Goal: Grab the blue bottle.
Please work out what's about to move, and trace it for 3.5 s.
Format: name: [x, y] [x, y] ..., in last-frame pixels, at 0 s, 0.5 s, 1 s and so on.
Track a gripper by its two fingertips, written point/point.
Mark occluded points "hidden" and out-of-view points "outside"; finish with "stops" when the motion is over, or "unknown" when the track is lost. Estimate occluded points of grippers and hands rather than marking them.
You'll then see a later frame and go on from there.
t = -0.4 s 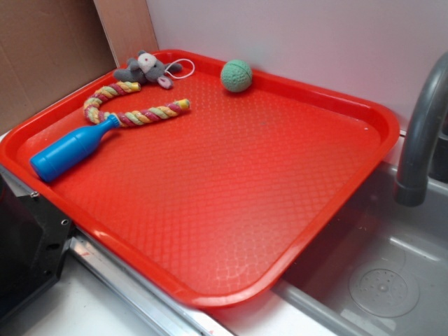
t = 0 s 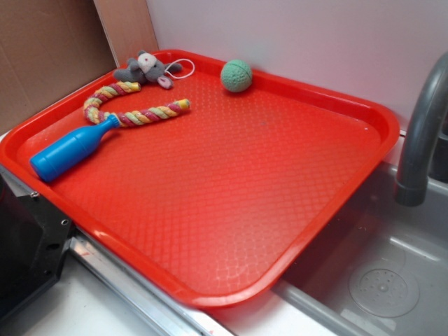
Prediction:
blue bottle: [73, 150] [73, 150] [73, 150] [73, 150] [74, 149] [77, 148] [87, 143] [126, 97]
robot's right gripper: outside outside/[17, 34] [3, 76]/[37, 92] [32, 131]/[66, 147] [44, 158]/[78, 178] [62, 155]/[89, 169] [79, 147]/[105, 162] [117, 104]/[142, 117]

